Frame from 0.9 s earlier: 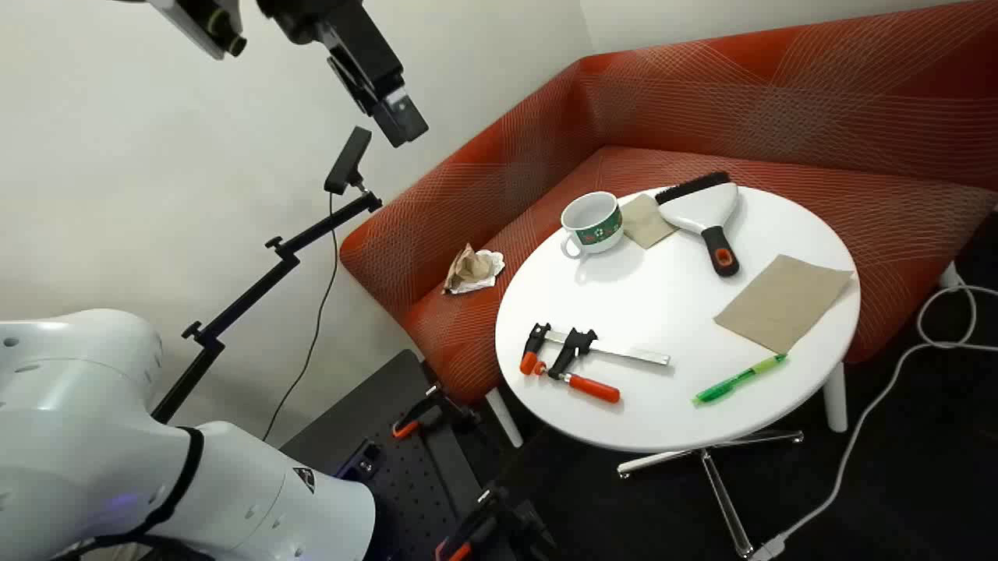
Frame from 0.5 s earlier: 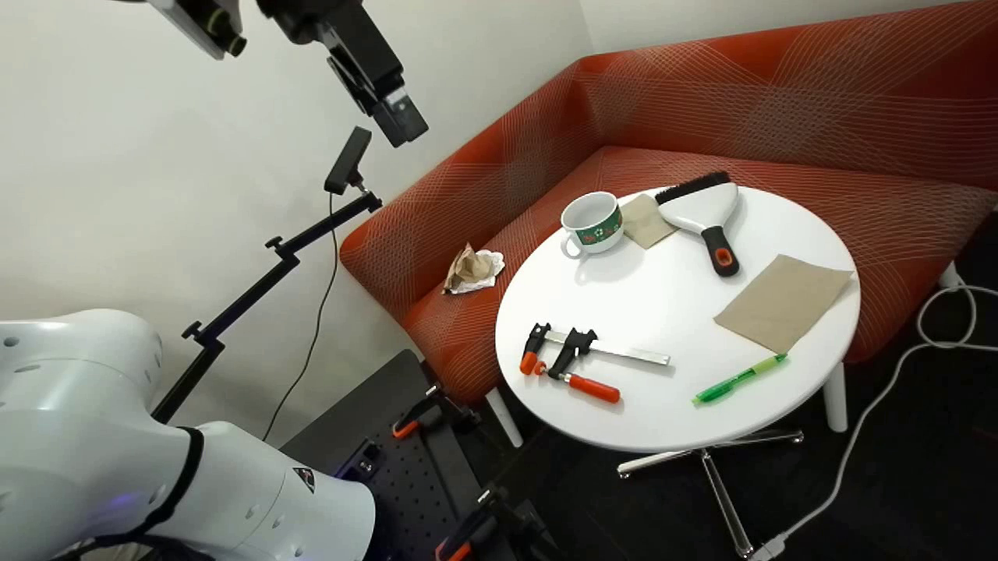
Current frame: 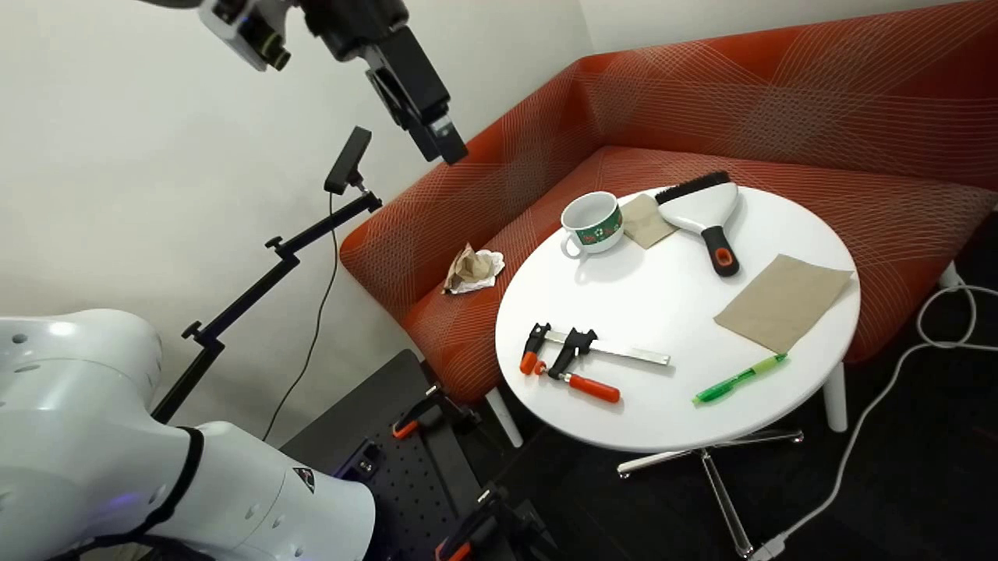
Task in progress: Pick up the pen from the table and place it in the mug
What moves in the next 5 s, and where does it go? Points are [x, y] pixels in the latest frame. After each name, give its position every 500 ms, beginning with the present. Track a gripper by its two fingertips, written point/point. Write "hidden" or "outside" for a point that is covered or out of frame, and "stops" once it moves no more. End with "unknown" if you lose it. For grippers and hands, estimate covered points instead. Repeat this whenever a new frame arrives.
gripper: [459, 157]/[436, 155] [574, 225]/[538, 206] [636, 294]/[597, 263] [640, 302]/[602, 268] [662, 313]/[624, 276] [707, 352]/[667, 310] [732, 376]/[692, 332] [752, 391]/[712, 345] [763, 402]/[726, 357] [757, 393]/[742, 375] [744, 377]/[740, 371]

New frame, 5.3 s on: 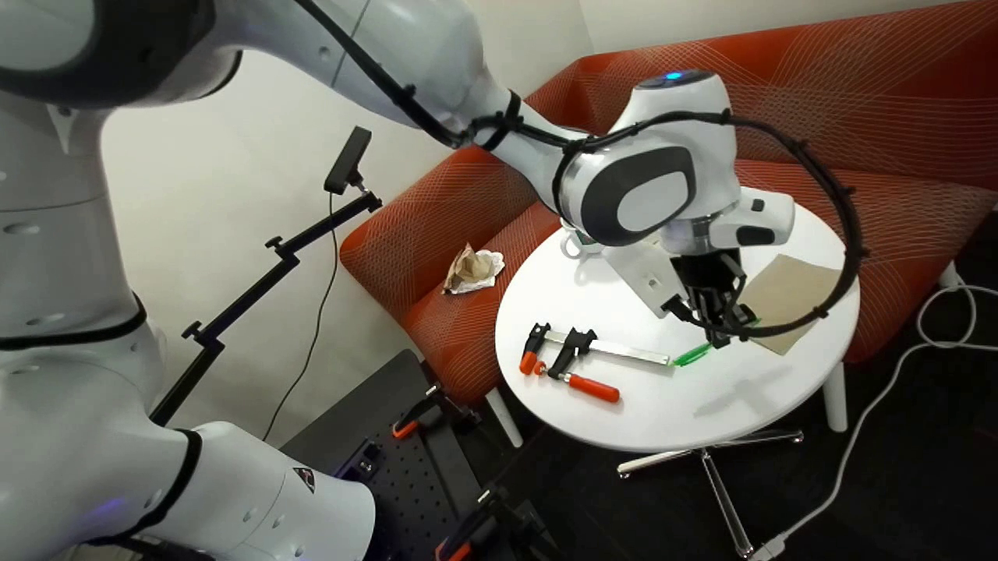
green pen: [717, 341] [664, 285] [615, 241] [589, 224] [580, 215] [574, 195] [567, 177] [570, 182] [572, 187] [579, 198] [589, 212]
gripper: [725, 347]/[720, 343] [676, 285]/[670, 282] [619, 238]/[613, 238] [583, 224]/[577, 225] [585, 223]/[579, 224] [577, 192]/[572, 193] [569, 172]/[565, 175] [576, 177]/[572, 180] [578, 180]/[574, 183] [587, 178]/[567, 190] [594, 149]/[557, 175]

